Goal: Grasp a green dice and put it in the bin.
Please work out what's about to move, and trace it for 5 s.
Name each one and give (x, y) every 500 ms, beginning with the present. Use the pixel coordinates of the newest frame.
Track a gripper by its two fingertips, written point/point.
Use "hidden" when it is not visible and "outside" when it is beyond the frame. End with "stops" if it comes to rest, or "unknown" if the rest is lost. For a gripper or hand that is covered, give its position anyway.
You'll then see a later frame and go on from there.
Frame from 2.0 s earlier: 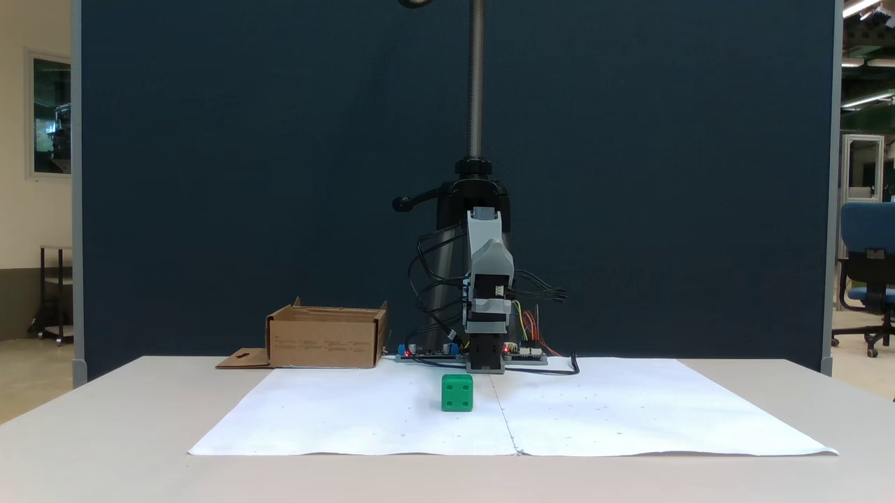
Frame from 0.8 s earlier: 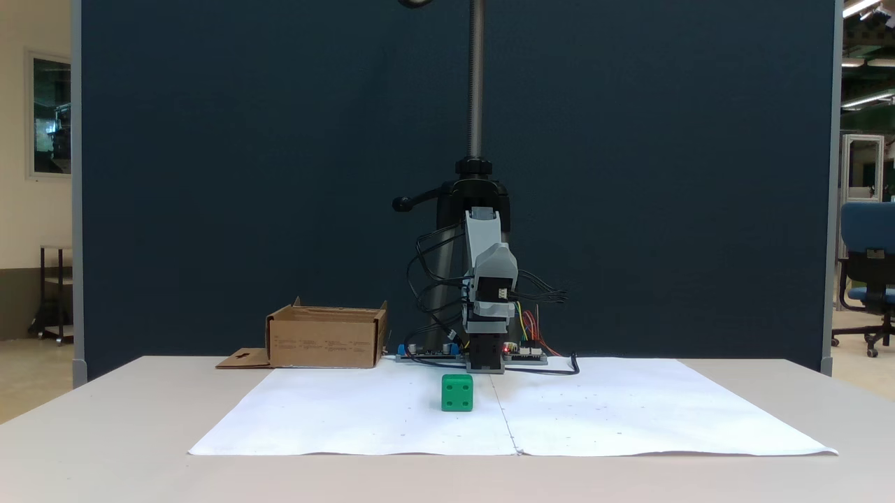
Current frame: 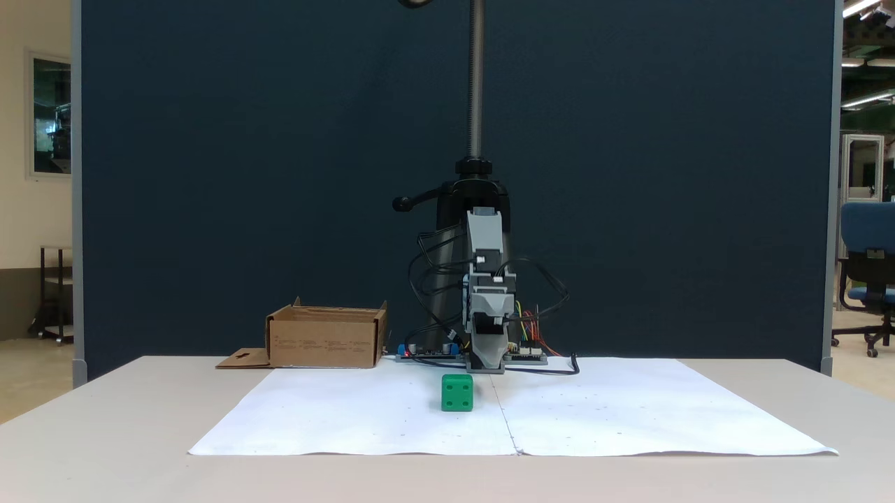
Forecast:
gripper: (504, 300)/(502, 340) (500, 263)/(497, 297) (495, 310)/(493, 322) (483, 337)/(483, 342) (473, 366)/(476, 363) (467, 379)/(471, 375) (464, 387)/(468, 383) (453, 395)/(458, 388) (452, 406)/(457, 396) (453, 415)/(458, 403) (453, 418)/(458, 405)

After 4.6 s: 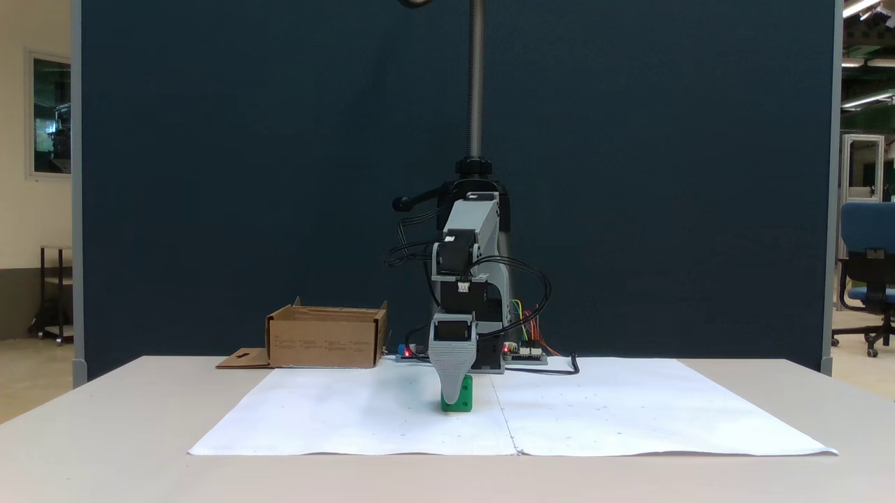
green dice: (457, 393) (457, 393) (457, 393) (457, 393) (453, 389) (404, 348) (312, 271) (307, 276) (320, 316) hidden hidden
gripper: (453, 415)/(458, 403) (453, 418)/(458, 405) (453, 422)/(457, 410) (453, 422)/(457, 413) (453, 421)/(456, 415) (377, 325)/(391, 337) (273, 244)/(287, 260) (283, 269)/(294, 281) (293, 307)/(308, 316) (283, 292)/(310, 310) (298, 196)/(318, 231)

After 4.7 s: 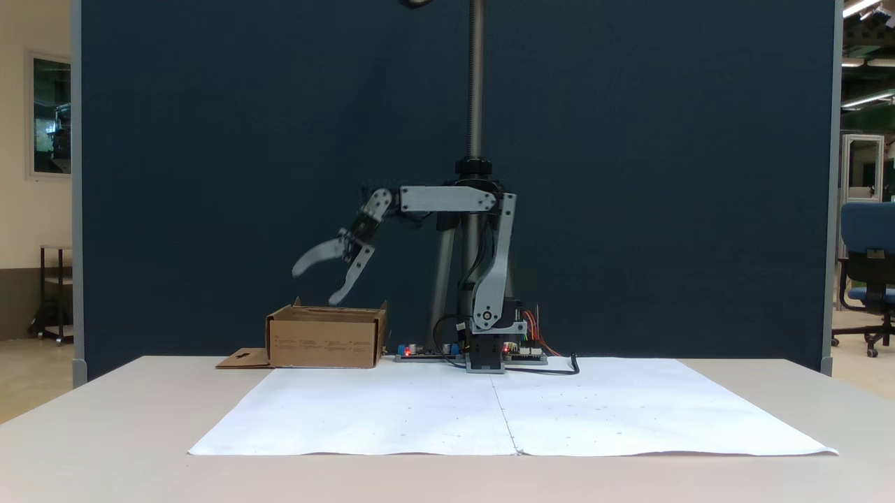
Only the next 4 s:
gripper: (281, 258)/(307, 282) (344, 169)/(361, 212) (471, 232)/(479, 276) (497, 345)/(495, 377) (503, 313)/(500, 354) (501, 273)/(499, 319) (499, 241)/(498, 287) (498, 226)/(498, 270) (498, 226)/(498, 270)

